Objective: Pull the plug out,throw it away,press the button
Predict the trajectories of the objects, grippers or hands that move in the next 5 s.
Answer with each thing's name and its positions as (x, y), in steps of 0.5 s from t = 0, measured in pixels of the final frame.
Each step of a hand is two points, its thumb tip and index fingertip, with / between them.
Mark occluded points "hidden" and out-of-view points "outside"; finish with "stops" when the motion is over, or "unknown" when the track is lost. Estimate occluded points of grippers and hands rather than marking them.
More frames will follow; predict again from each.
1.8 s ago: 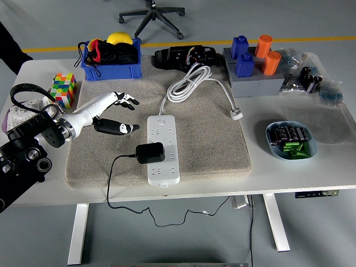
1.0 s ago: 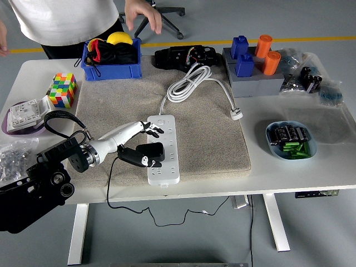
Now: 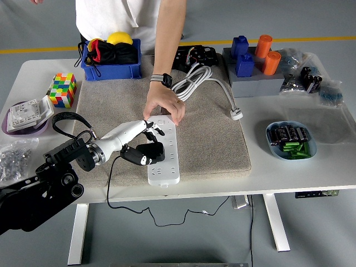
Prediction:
black power adapter plug: (150, 153) (150, 153) (151, 152) (149, 138) (125, 122) (120, 132) (117, 132) stops
white and black robot hand: (156, 161)/(165, 135) (157, 162)/(163, 139) (158, 160)/(162, 140) (156, 146)/(159, 125) (132, 130)/(132, 110) (127, 136)/(128, 116) (132, 129)/(133, 94) (151, 120)/(154, 93) (161, 121)/(167, 109) (163, 124)/(170, 120) (161, 126)/(166, 122)
human hand with wristwatch on the right: (146, 119)/(176, 125) (146, 120)/(176, 125) (145, 119)/(176, 125) (146, 118)/(176, 125) (151, 116)/(178, 124) (157, 113)/(177, 122) stops
human hand on the left: (41, 2)/(36, 4) (39, 1)/(33, 4) (41, 4)/(35, 7) (43, 7)/(37, 9) (46, 12)/(43, 15) (48, 14)/(44, 17) (51, 15)/(48, 18) (51, 15)/(48, 18) (52, 16)/(49, 19) (53, 16)/(50, 20) (54, 18)/(51, 21)

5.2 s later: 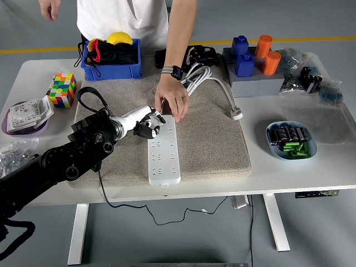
white and black robot hand: (159, 127)/(165, 122) (154, 126)/(160, 122) (153, 126)/(160, 123) (156, 115)/(162, 110) (121, 77)/(127, 69) (70, 57)/(63, 39) (31, 50)/(19, 30) (20, 60)/(8, 41) (19, 69)/(8, 52) (16, 65)/(5, 47) (23, 65)/(13, 46)
human hand with wristwatch on the right: (157, 113)/(177, 122) (156, 113)/(174, 121) (157, 114)/(172, 122) (157, 113)/(173, 122) (156, 115)/(166, 112) (136, 93)/(143, 92) (52, 8)/(61, 12) outside outside outside outside

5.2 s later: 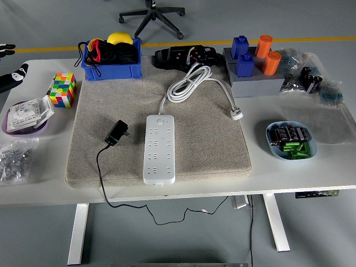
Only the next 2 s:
white and black robot hand: (26, 65)/(16, 46) (34, 65)/(24, 47) (41, 71)/(31, 53) (36, 71)/(25, 54) (34, 71)/(24, 53)

